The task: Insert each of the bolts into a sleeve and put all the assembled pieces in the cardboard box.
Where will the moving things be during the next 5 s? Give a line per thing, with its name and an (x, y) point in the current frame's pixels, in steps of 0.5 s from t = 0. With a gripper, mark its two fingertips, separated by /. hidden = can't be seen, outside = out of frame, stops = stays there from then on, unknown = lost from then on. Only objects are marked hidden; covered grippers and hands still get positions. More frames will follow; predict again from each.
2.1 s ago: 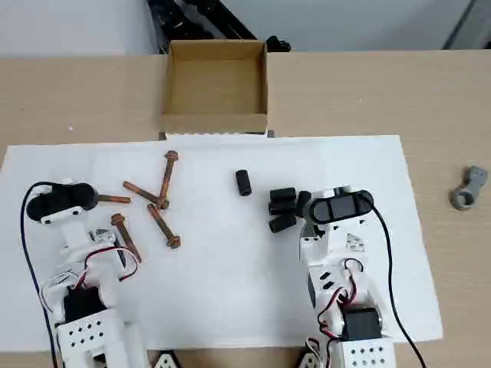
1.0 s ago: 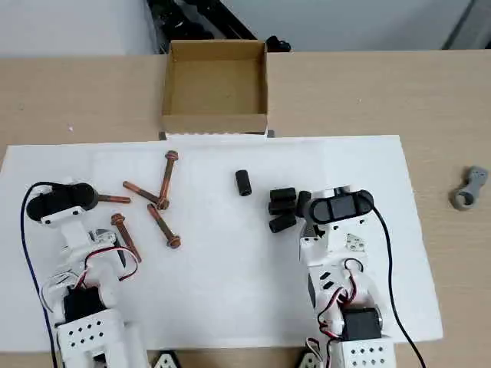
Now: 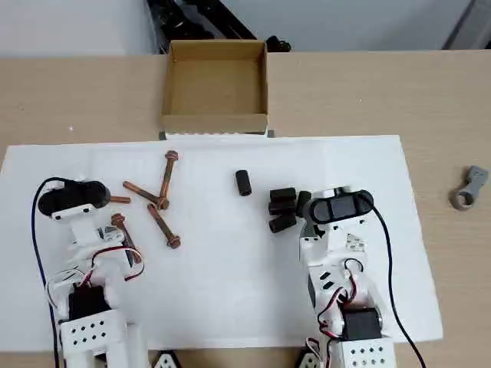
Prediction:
copper flange bolt: (167, 179) (167, 179) (167, 179) (167, 179) (167, 179) (168, 179) (171, 181) (172, 181) (168, 178) (166, 171) (147, 153)
left gripper: (100, 229)/(108, 228) (96, 223)/(105, 222) (102, 212)/(112, 211) (122, 193)/(134, 193) (141, 174)/(157, 175) (155, 164)/(173, 167) (160, 166)/(181, 173) (163, 169)/(185, 179) (161, 173)/(180, 181) (162, 169)/(172, 172) (143, 153)/(153, 155)
right gripper: (307, 208)/(315, 205) (287, 215)/(295, 212) (277, 218)/(285, 214) (283, 213)/(292, 210) (289, 208)/(298, 205) (292, 205)/(302, 202) (292, 205)/(302, 202) (292, 205)/(302, 202) (289, 205)/(300, 202) (272, 197)/(287, 193) (236, 175)/(258, 169)

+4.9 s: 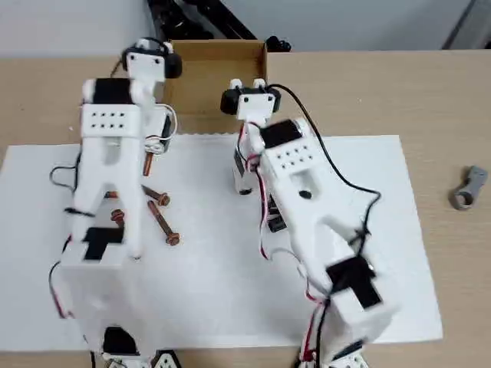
copper flange bolt: (150, 149) (135, 171) (122, 189) (121, 189) (121, 189) (121, 189) (121, 189) (119, 183) (103, 155) (72, 129) (52, 108)
black sleeve: (243, 182) (243, 182) (243, 182) (243, 182) (243, 182) (243, 182) (244, 182) (244, 181) (243, 169) (275, 133) (296, 184)
left gripper: (146, 148)/(156, 150) (130, 171)/(141, 172) (117, 189)/(128, 189) (116, 189)/(127, 189) (116, 189)/(127, 189) (116, 189)/(127, 189) (116, 189)/(127, 189) (113, 184)/(124, 184) (97, 157)/(110, 156) (66, 130)/(79, 125) (50, 115)/(67, 107)
right gripper: (238, 173)/(259, 168) (231, 180)/(256, 174) (225, 187)/(254, 179) (225, 188)/(254, 180) (227, 183)/(255, 177) (229, 183)/(255, 177) (232, 183)/(254, 178) (237, 180)/(252, 176) (233, 166)/(251, 161) (258, 133)/(282, 125) (282, 179)/(304, 169)

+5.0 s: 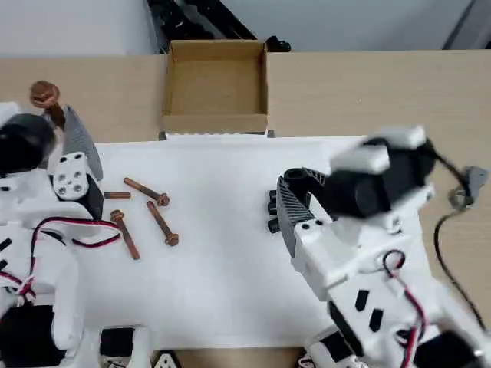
copper flange bolt: (52, 108) (133, 93) (198, 94) (225, 109) (241, 118) (246, 127) (246, 136) (247, 158) (266, 160) (263, 113) (251, 78)
black sleeve: (296, 184) (260, 162) (246, 169) (250, 179) (253, 182) (253, 183) (253, 184) hidden (271, 159) (263, 113) (251, 78)
left gripper: (50, 115)/(67, 107) (127, 101)/(147, 100) (193, 101)/(213, 103) (219, 114)/(238, 116) (235, 123)/(253, 124) (240, 131)/(259, 134) (240, 139)/(257, 142) (238, 153)/(264, 157) (230, 155)/(267, 164) (163, 150)/(183, 155) (111, 175)/(123, 176)
right gripper: (282, 179)/(304, 169) (248, 156)/(268, 147) (234, 165)/(254, 154) (238, 175)/(257, 163) (241, 178)/(259, 166) (242, 179)/(260, 168) (242, 180)/(260, 168) (243, 183)/(262, 170) (254, 157)/(276, 146) (249, 106)/(271, 99) (243, 74)/(261, 68)

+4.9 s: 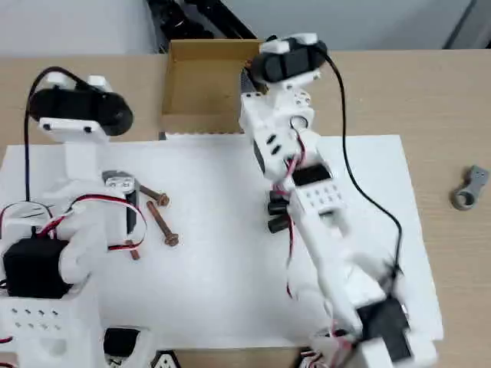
copper flange bolt: (252, 77) (248, 81) (251, 90) hidden (251, 94) stops
copper flange bolt: hidden (104, 195) (104, 195) (104, 195) (104, 195) (104, 195) (104, 195) (102, 196) (93, 203) (76, 185) (52, 180)
black sleeve: (252, 77) (248, 81) (251, 90) hidden (251, 93) stops
left gripper: (116, 173)/(127, 174) (94, 184)/(105, 184) (70, 192)/(81, 192) (74, 202)/(86, 191) (72, 209)/(91, 184) (83, 211)/(101, 184) (91, 210)/(106, 187) (92, 205)/(104, 191) (84, 205)/(92, 197) (68, 186)/(76, 178) (43, 179)/(52, 172)
right gripper: (244, 73)/(262, 67) (238, 77)/(258, 71) (241, 79)/(262, 73) (249, 91)/(271, 85) (261, 114)/(280, 110) (265, 123)/(283, 120) (266, 126)/(284, 123) (266, 127)/(285, 123) (275, 138)/(293, 136) (285, 172)/(304, 175) (285, 205)/(305, 210)

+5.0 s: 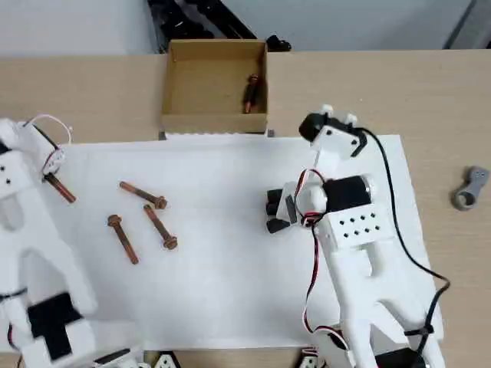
copper flange bolt: (52, 180) (47, 183) (46, 183) (46, 182) (46, 182) (46, 182) (46, 183) (46, 183) (50, 175) (72, 131) (127, 82)
black sleeve: hidden hidden hidden (301, 204) (301, 203) (301, 203) hidden hidden hidden (311, 188) (306, 187)
black sleeve: (280, 195) (280, 195) (280, 195) (280, 195) (280, 194) (280, 193) (276, 191) (271, 188) (267, 186) stops
black sleeve: (279, 208) (279, 208) (279, 208) (279, 208) (279, 208) (279, 208) (279, 210) (278, 214) (277, 217) (276, 221) (276, 222)
black sleeve: (280, 223) (280, 223) (280, 223) (280, 223) (280, 223) (280, 223) (280, 225) (279, 228) (279, 231) (280, 233) (281, 235)
left gripper: (43, 179)/(52, 172) (39, 183)/(48, 176) (38, 183)/(47, 175) (38, 182)/(47, 175) (38, 182)/(47, 175) (38, 182)/(47, 175) (38, 183)/(47, 175) (38, 183)/(47, 175) (42, 175)/(53, 168) (66, 135)/(81, 128) (120, 87)/(140, 84)
right gripper: (285, 205)/(305, 210) (285, 207)/(305, 213) (292, 204)/(313, 211) (293, 200)/(314, 206) (291, 199)/(312, 205) (289, 198)/(310, 203) (290, 199)/(310, 204) (292, 200)/(310, 204) (294, 200)/(312, 202) (297, 193)/(319, 189) (294, 189)/(316, 182)

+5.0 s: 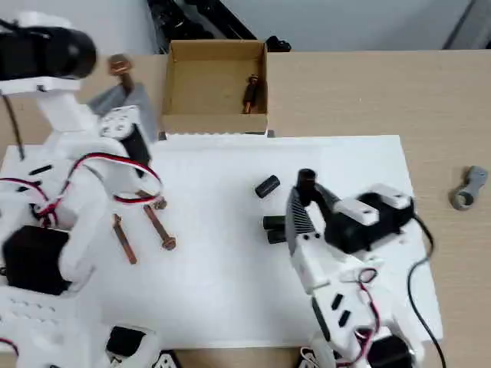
copper flange bolt: (127, 82) (226, 99) (251, 107) (266, 123) (261, 122) (268, 130) (268, 139) (267, 143) (266, 185) (261, 140) (243, 85)
black sleeve: (306, 187) (268, 187) (267, 187) (267, 187) (267, 187) (267, 187) (267, 189) (266, 191) hidden (261, 143) (242, 87)
left gripper: (120, 87)/(140, 84) (217, 100)/(236, 103) (244, 105)/(262, 108) (259, 120)/(278, 123) (254, 119)/(273, 123) (261, 128)/(279, 130) (261, 137)/(278, 140) (260, 142)/(277, 145) (252, 154)/(290, 166) (171, 118)/(189, 120) (112, 128)/(124, 130)
right gripper: (294, 189)/(316, 182) (255, 191)/(278, 181) (255, 191)/(277, 181) (255, 191)/(277, 181) (255, 191)/(277, 181) (255, 191)/(277, 181) (255, 192)/(277, 182) (254, 194)/(276, 183) (255, 192)/(277, 182) (249, 144)/(270, 136) (232, 90)/(252, 83)

